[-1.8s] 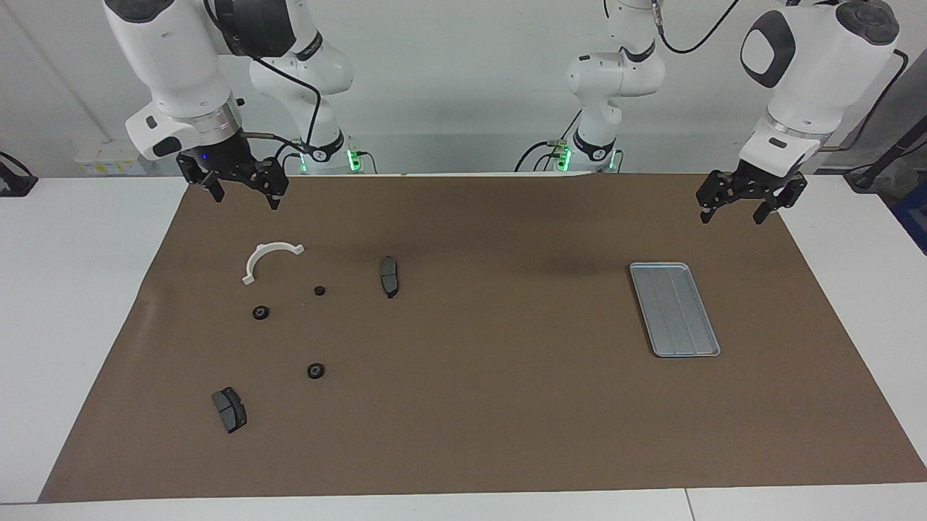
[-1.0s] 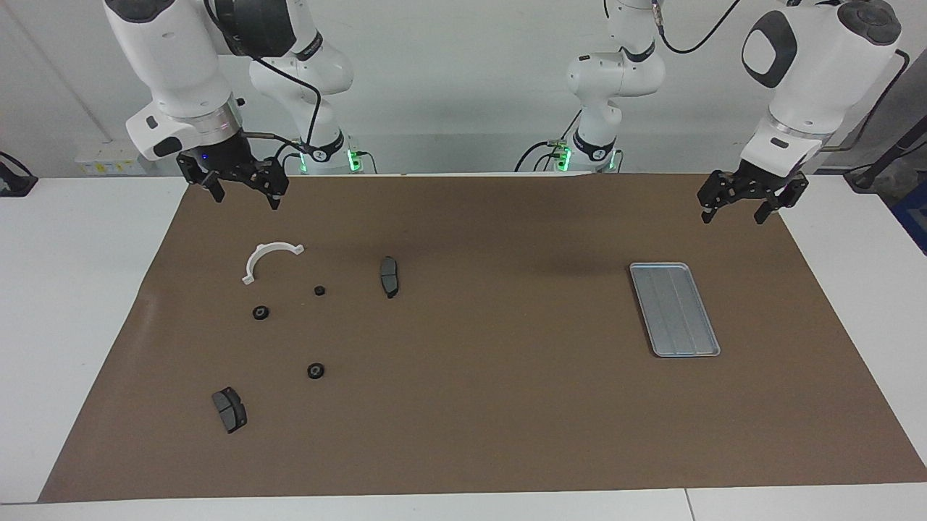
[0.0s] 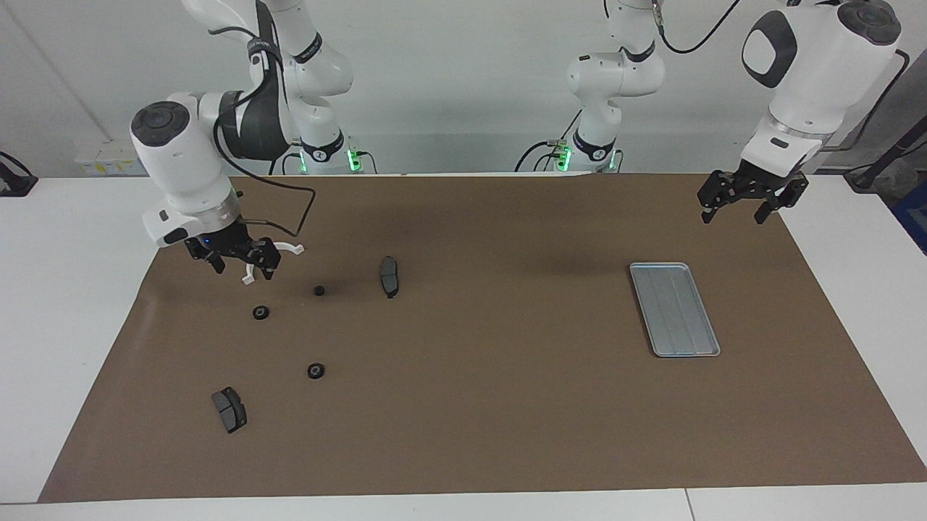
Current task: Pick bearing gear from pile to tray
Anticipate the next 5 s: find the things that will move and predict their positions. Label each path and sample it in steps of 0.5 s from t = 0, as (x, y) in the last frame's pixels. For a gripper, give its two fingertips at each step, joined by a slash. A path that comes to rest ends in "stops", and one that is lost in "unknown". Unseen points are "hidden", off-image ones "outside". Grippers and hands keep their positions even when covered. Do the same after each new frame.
black bearing gear: (261, 313) (261, 313) (261, 313) (261, 313) (261, 313) (263, 314) (309, 314) (390, 310) (457, 308) (484, 307) (487, 307)
robot's right gripper: (223, 269)/(268, 275) (228, 295)/(269, 300) (235, 311)/(275, 315) (244, 312)/(277, 316) (248, 313)/(275, 316) (255, 315)/(270, 317) (289, 320)/(304, 321) (386, 309)/(401, 311) (456, 311)/(470, 314) (477, 304)/(496, 307) (455, 306)/(494, 313)

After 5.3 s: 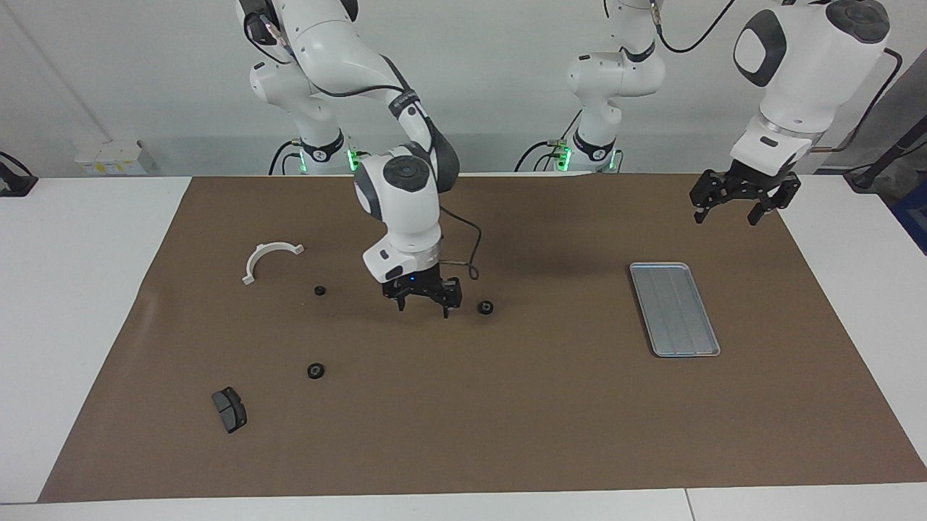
black bearing gear: (487, 307) (487, 307) (487, 307) (487, 307) (487, 307) (487, 307) (487, 307) (487, 307) (501, 308) (592, 316) (673, 322)
small black bearing gear: (319, 291) hidden (319, 291) (319, 291) (319, 291) (319, 291) (319, 291) (318, 292) (325, 295) (379, 299) (432, 304)
robot's left gripper: (701, 219)/(751, 220) (590, 221)/(639, 222) (495, 244)/(541, 246) (458, 287)/(499, 287) (462, 307)/(501, 306) (465, 307)/(503, 306) (470, 308)/(498, 308) (478, 309)/(492, 309) (485, 310)/(499, 309) (581, 334)/(596, 331) (674, 322)/(689, 321)
robot's right gripper: (403, 308)/(444, 315) (324, 301)/(365, 302) (303, 301)/(342, 301) (306, 299)/(340, 299) (309, 293)/(337, 292) (307, 294)/(325, 294) (309, 294)/(323, 294) (312, 294)/(323, 294) (312, 298)/(322, 298) (346, 308)/(356, 307) (432, 307)/(442, 308)

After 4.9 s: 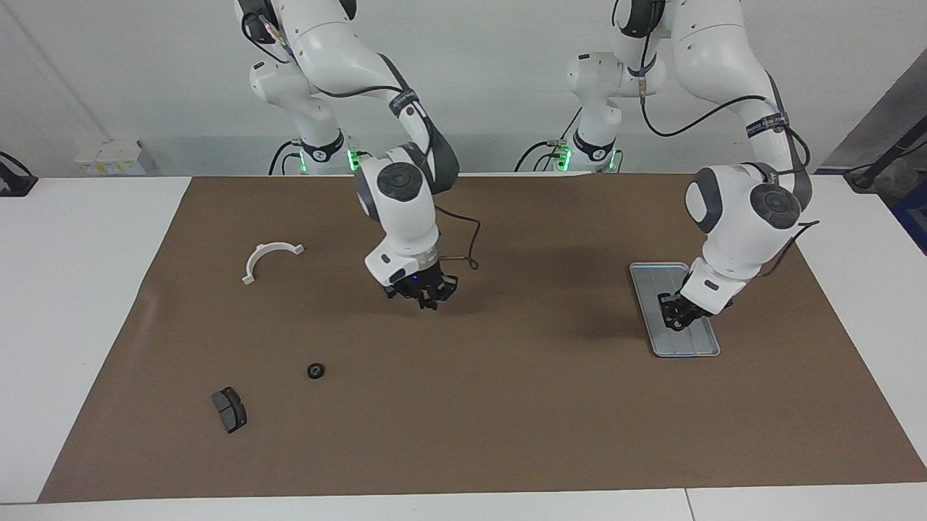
small black bearing gear: (427, 304) (467, 304) (479, 303) (479, 302) (479, 302) (479, 302) (479, 302) (490, 306) (522, 317) (619, 326) (682, 313)
black bearing gear: (316, 370) (316, 370) (316, 370) (316, 370) (316, 370) (316, 370) (317, 371) (325, 371) (339, 367) (398, 346) (454, 318)
robot's left gripper: (669, 324)/(685, 323) (668, 314)/(684, 314) (660, 314)/(701, 315) (568, 315)/(607, 311) (485, 303)/(519, 304) (470, 307)/(499, 309) (467, 303)/(491, 305) (474, 304)/(484, 305) (496, 314)/(506, 314) (617, 332)/(627, 332) (696, 312)/(706, 315)
robot's right gripper: (424, 306)/(434, 307) (474, 309)/(484, 310) (465, 303)/(490, 307) (413, 328)/(454, 334) (331, 361)/(374, 366) (300, 373)/(342, 379) (301, 373)/(338, 379) (315, 373)/(330, 375) (321, 371)/(337, 373) (391, 349)/(406, 350) (450, 320)/(465, 321)

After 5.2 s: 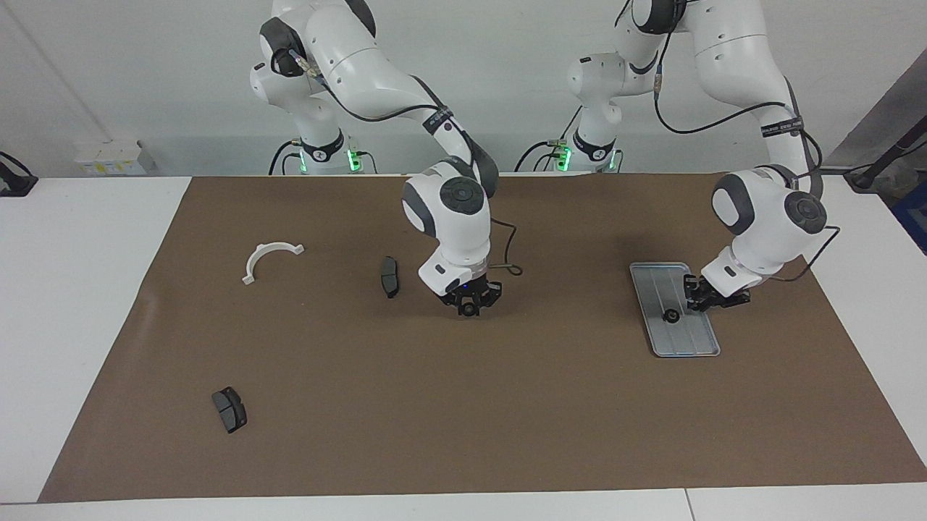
black bearing gear: (469, 310) (476, 303) (478, 301) (478, 301) (478, 301) (478, 301) (479, 302) (485, 306) (574, 323) (646, 312) (658, 294)
robot's left gripper: (693, 306)/(703, 309) (672, 309)/(707, 316) (581, 321)/(622, 319) (495, 310)/(532, 310) (464, 302)/(495, 305) (462, 298)/(489, 301) (469, 302)/(484, 303) (477, 307)/(492, 308) (571, 333)/(586, 332) (654, 312)/(669, 314) (649, 289)/(669, 294)
robot's right gripper: (461, 313)/(476, 313) (469, 303)/(488, 303) (438, 311)/(478, 314) (337, 305)/(382, 310) (260, 268)/(308, 275) (205, 227)/(256, 234) (207, 205)/(257, 212) (210, 205)/(260, 212) stops

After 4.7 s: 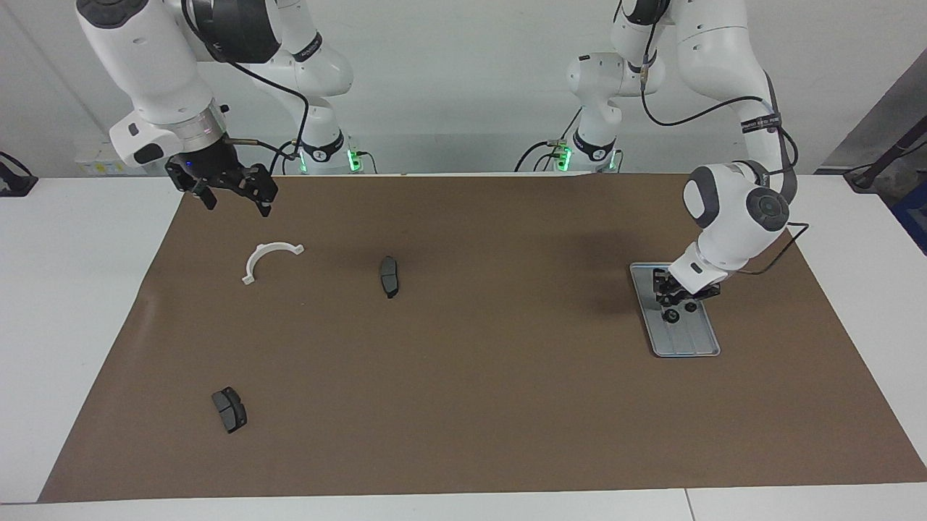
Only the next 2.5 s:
robot's left gripper: (660, 299)/(675, 302) (644, 285)/(678, 292) (668, 264)/(711, 271) (710, 210)/(761, 214) (714, 218)/(768, 223) (709, 223)/(760, 223)

